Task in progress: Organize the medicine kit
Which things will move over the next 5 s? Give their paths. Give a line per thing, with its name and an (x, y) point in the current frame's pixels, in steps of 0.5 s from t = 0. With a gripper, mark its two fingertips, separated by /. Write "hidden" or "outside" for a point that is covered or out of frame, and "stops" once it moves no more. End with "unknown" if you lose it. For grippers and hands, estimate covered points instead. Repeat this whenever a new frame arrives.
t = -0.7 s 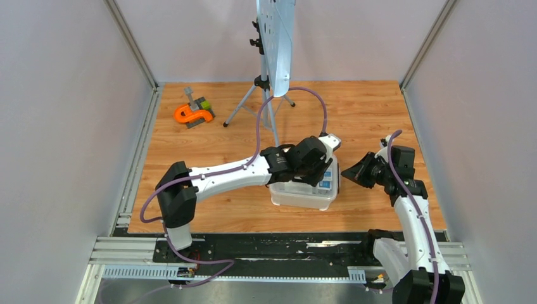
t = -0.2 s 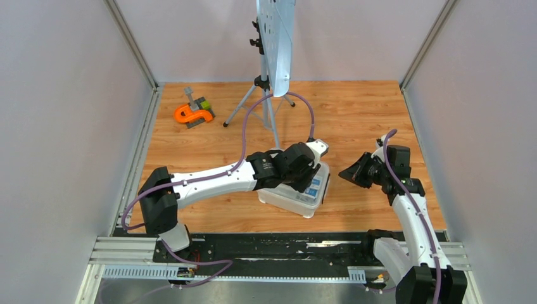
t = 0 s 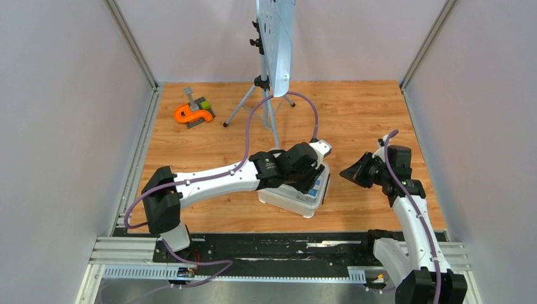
robot's left gripper: (306, 180)/(314, 186) (293, 172)/(310, 187) (269, 170)/(284, 179) (245, 176)/(247, 176) (249, 164)/(249, 164) (259, 163)/(259, 163) (259, 163)/(259, 163) (262, 161)/(262, 161) (262, 162)/(262, 162) stops
robot's right gripper: (340, 173)/(341, 173) (343, 171)/(344, 172) (343, 171)/(344, 172) (343, 172)/(344, 172) (335, 178)/(336, 179) (328, 187)/(329, 188) (329, 190)/(330, 191) (330, 191)/(331, 191) stops

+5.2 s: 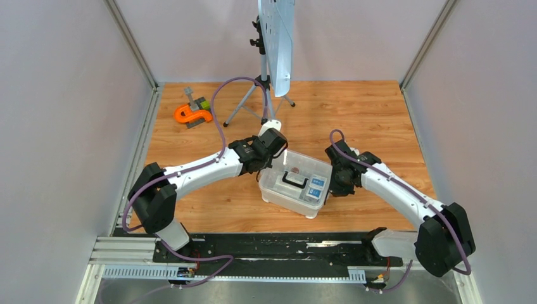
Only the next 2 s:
robot's left gripper: (265, 159)/(265, 159) (260, 158)/(265, 159) (258, 159)/(266, 161) (258, 161)/(269, 164) (221, 152)/(239, 151)
robot's right gripper: (332, 194)/(333, 194) (333, 184)/(335, 185) (334, 178)/(356, 185) (339, 168)/(361, 178) (362, 146)/(387, 163)

